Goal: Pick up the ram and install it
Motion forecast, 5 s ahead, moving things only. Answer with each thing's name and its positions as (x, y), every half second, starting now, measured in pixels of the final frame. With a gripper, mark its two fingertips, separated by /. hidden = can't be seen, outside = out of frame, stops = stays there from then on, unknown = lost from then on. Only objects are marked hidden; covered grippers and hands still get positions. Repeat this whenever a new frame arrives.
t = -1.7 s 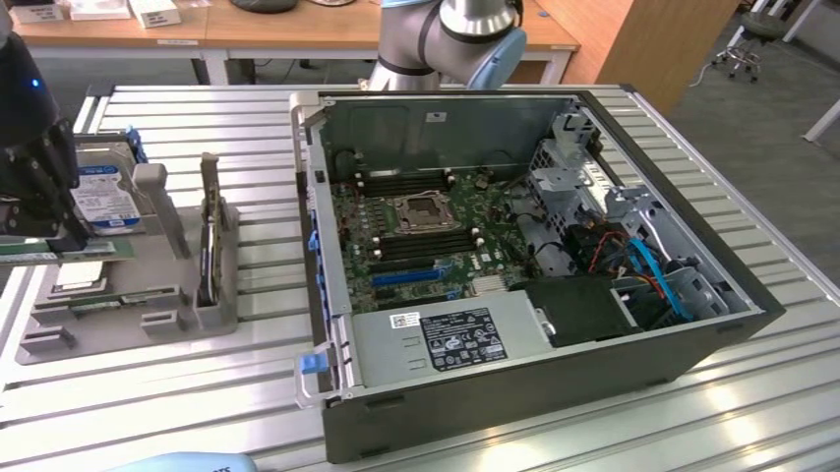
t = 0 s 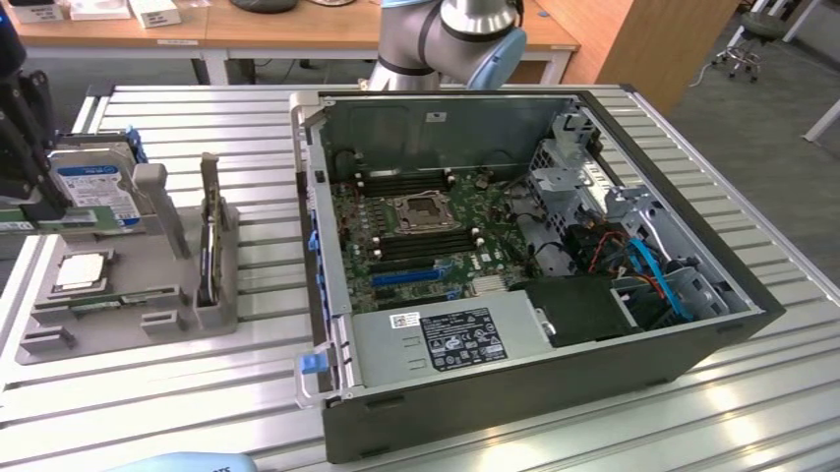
green RAM stick: (26, 220) (20, 214) (13, 207) (8, 199) (5, 196) (4, 194) (4, 193) (3, 191) (3, 189) (7, 188) (10, 188)
gripper: (52, 212)/(52, 213) (47, 204)/(47, 206) (42, 196)/(41, 198) (37, 189)/(36, 191) (33, 182)/(32, 184) (32, 182)/(31, 183) (32, 181)/(31, 183) (30, 178)/(29, 180) (29, 176)/(28, 178) (29, 176)/(28, 178) (36, 176)/(35, 177)

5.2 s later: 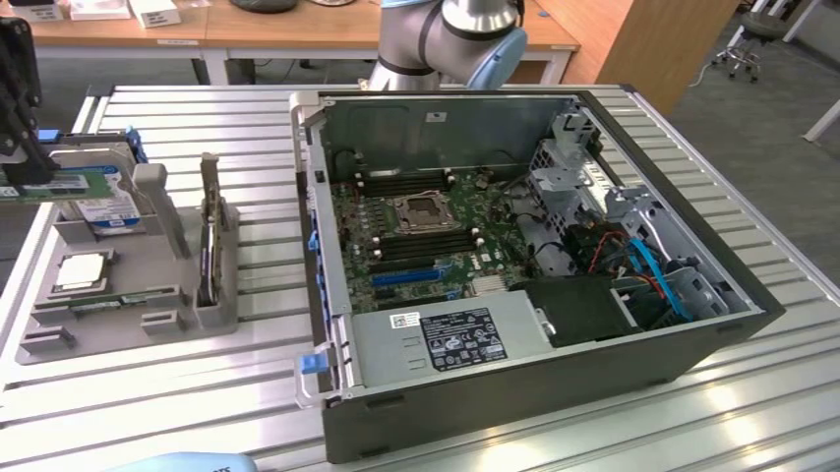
green RAM stick: (12, 187) (27, 186) (42, 186) (55, 185) (69, 185) (79, 185) (91, 185) (104, 185) (117, 184) (132, 184) (150, 184)
gripper: (40, 176)/(40, 177) (55, 175)/(54, 177) (71, 174)/(71, 176) (88, 174)/(87, 175) (101, 173)/(101, 175) (113, 173)/(113, 175) (125, 173)/(124, 175) (139, 173)/(138, 175) (153, 173)/(153, 175) (171, 173)/(171, 175) (189, 173)/(189, 174)

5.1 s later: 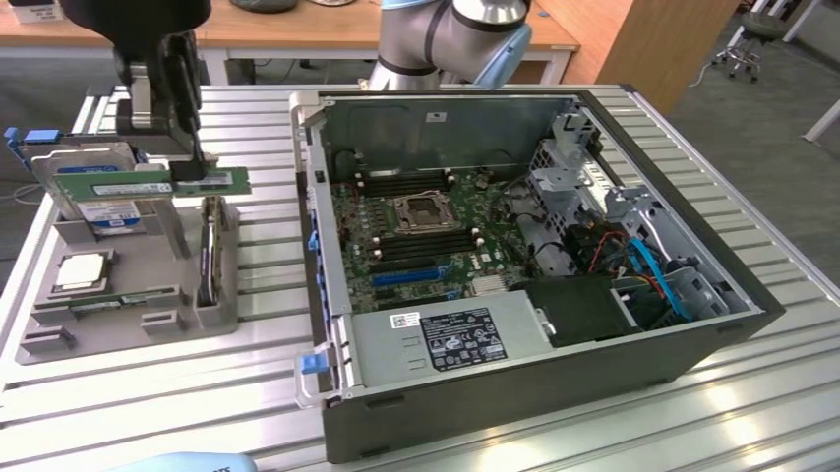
green RAM stick: (154, 184) (169, 183) (184, 182) (200, 182) (215, 181) (230, 180) (244, 179) (259, 179) (274, 178) (288, 178) (303, 177)
gripper: (193, 173)/(192, 174) (209, 172)/(209, 174) (225, 172)/(225, 173) (240, 171)/(240, 173) (253, 171)/(253, 172) (263, 170)/(263, 171) (277, 169)/(277, 171) (293, 169)/(293, 170) (305, 168)/(305, 169) (321, 167)/(321, 169) (337, 167)/(337, 168)

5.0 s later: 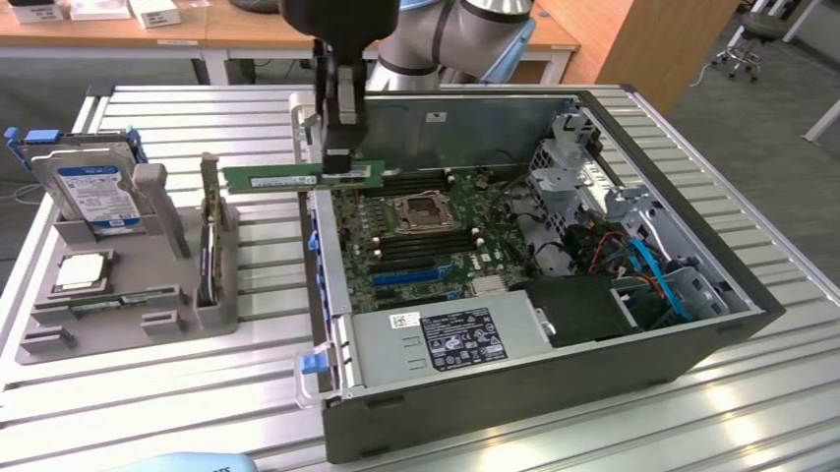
green RAM stick: (303, 177) (316, 176) (329, 175) (341, 175) (352, 174) (362, 174) (373, 173) (388, 172) (402, 172) (416, 172) (431, 171)
gripper: (337, 167)/(337, 168) (351, 166)/(351, 167) (363, 165)/(363, 167) (374, 165)/(374, 166) (383, 164)/(384, 165) (393, 164)/(393, 165) (404, 163)/(404, 164) (416, 162)/(416, 164) (431, 162)/(431, 163) (446, 161)/(446, 162) (460, 160)/(460, 161)

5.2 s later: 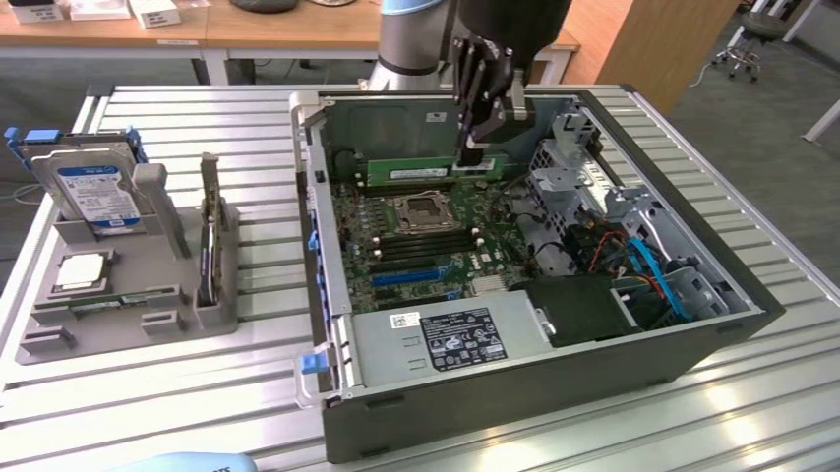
green RAM stick: (437, 170) (453, 169) (463, 169) (473, 168) (475, 168) (474, 165) (472, 160) (468, 156) (465, 151) (461, 147) (457, 142)
gripper: (465, 160)/(466, 161) (478, 159)/(479, 160) (491, 158)/(491, 160) (501, 158)/(502, 159) (502, 158)/(503, 159) (501, 156)/(502, 157) (498, 151)/(499, 153) (494, 145)/(495, 146) (491, 141)/(492, 142) (488, 136)/(488, 137) (484, 131)/(484, 132)

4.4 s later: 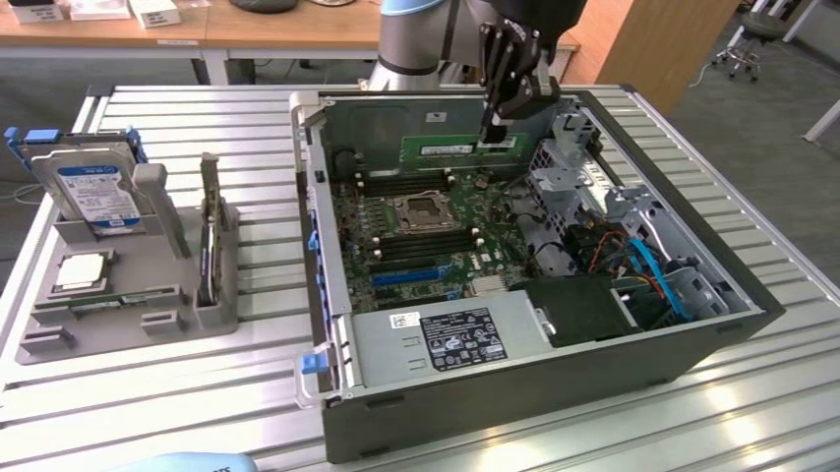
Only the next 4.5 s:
green RAM stick: (462, 148) (458, 143) (454, 137) (452, 133) (452, 130) (453, 133) stops
gripper: (488, 137)/(489, 138) (485, 132)/(485, 133) (481, 127)/(481, 128) (478, 122)/(478, 123) (477, 121)/(478, 122) (477, 123)/(477, 124) stops

